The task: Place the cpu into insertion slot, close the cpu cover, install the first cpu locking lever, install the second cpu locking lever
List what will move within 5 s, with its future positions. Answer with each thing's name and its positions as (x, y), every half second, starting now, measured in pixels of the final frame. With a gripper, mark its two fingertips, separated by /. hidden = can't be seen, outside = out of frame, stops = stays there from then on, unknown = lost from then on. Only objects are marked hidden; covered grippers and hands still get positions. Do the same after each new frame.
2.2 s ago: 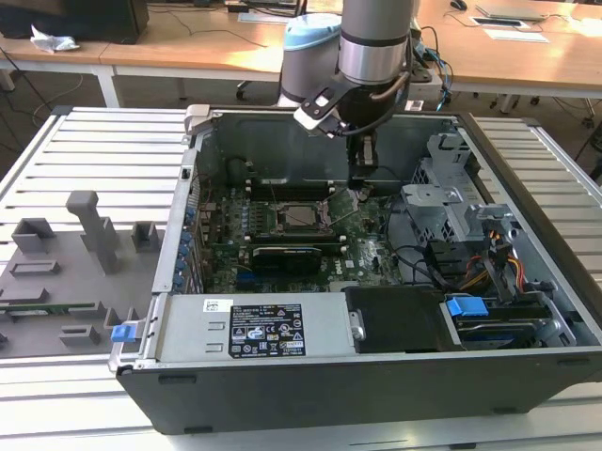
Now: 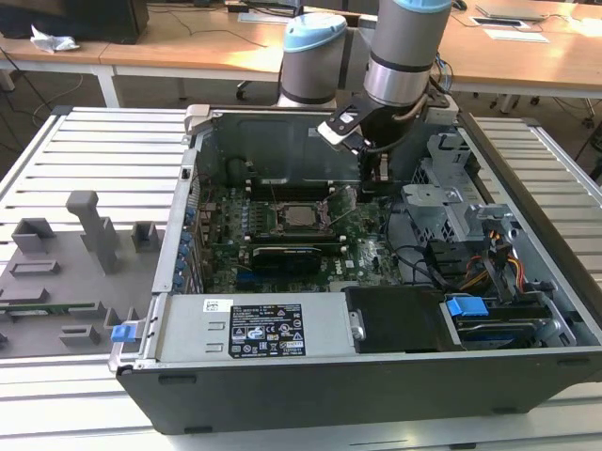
metal CPU socket cover: (340, 203) (334, 202) (328, 202) (318, 204) (305, 213) stops
metal CPU locking lever: (344, 216) (337, 214) (330, 211) (322, 211) (316, 212) stops
gripper: (367, 201)/(366, 201) (353, 201)/(353, 201) (347, 201)/(347, 201) (337, 201)/(337, 201) (329, 201)/(329, 201) (324, 202)/(324, 202) (316, 204)/(316, 204) (309, 209)/(309, 209) stops

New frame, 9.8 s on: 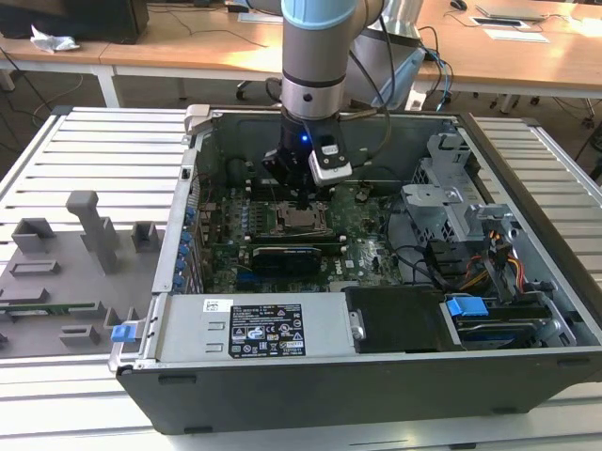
metal CPU locking lever: (314, 214) (314, 215) (313, 215) (312, 216) (310, 218) (307, 221) (304, 223) (303, 225) stops
gripper: (304, 208)/(304, 208) (303, 208)/(303, 208) (303, 208)/(302, 208) (303, 209)/(302, 209) (303, 212)/(302, 212) (295, 214)/(295, 214) (292, 217)/(292, 217) (287, 218)/(287, 218) stops

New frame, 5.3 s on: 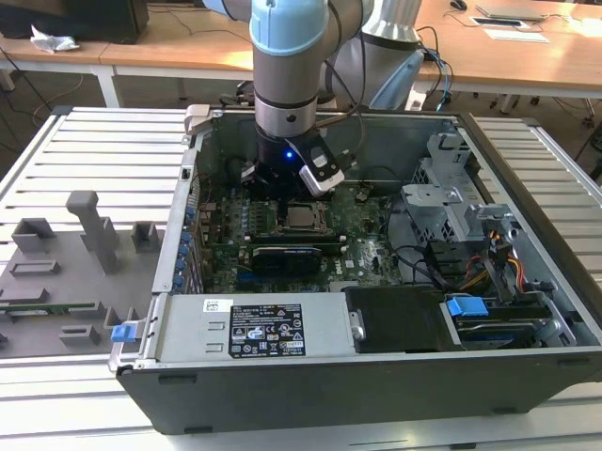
gripper: (283, 214)/(283, 214) (284, 216)/(284, 216) (286, 216)/(286, 216) (289, 216)/(289, 216) (292, 221)/(292, 221) (292, 224)/(291, 224) (292, 218)/(292, 218) (292, 217)/(292, 217) (288, 218)/(287, 218) stops

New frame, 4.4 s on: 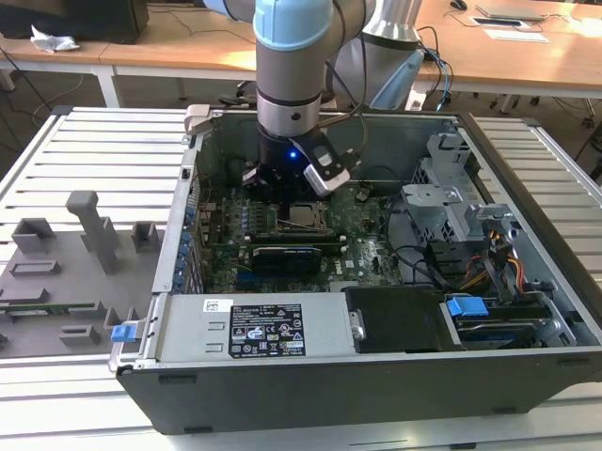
gripper: (285, 218)/(284, 218) (284, 218)/(283, 218) (284, 218)/(283, 219) (285, 219)/(284, 219) (286, 220)/(286, 220) (287, 219)/(287, 219) (295, 216)/(294, 216) (302, 215)/(301, 215) (302, 205)/(302, 205) stops

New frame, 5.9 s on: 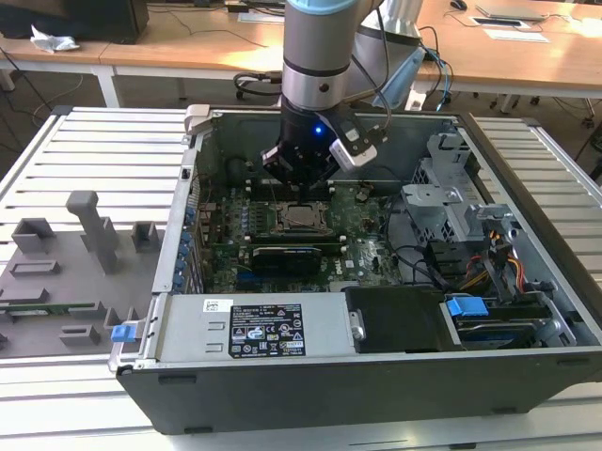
gripper: (303, 201)/(302, 201) (303, 199)/(303, 199) (304, 192)/(303, 192) (302, 192)/(302, 192) (292, 192)/(292, 192) (282, 192)/(282, 192) (275, 192)/(274, 192) (269, 192)/(268, 192) (261, 192)/(260, 192) (256, 189)/(255, 189) (256, 178)/(255, 178)

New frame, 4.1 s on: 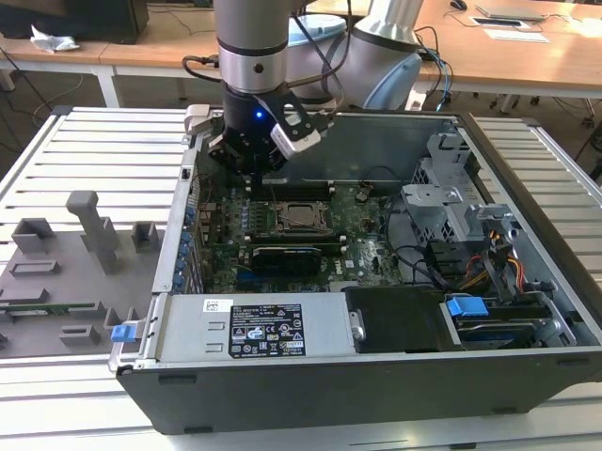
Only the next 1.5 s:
gripper: (259, 192)/(258, 192) (256, 187)/(255, 187) (256, 177)/(255, 177) (257, 178)/(257, 178)

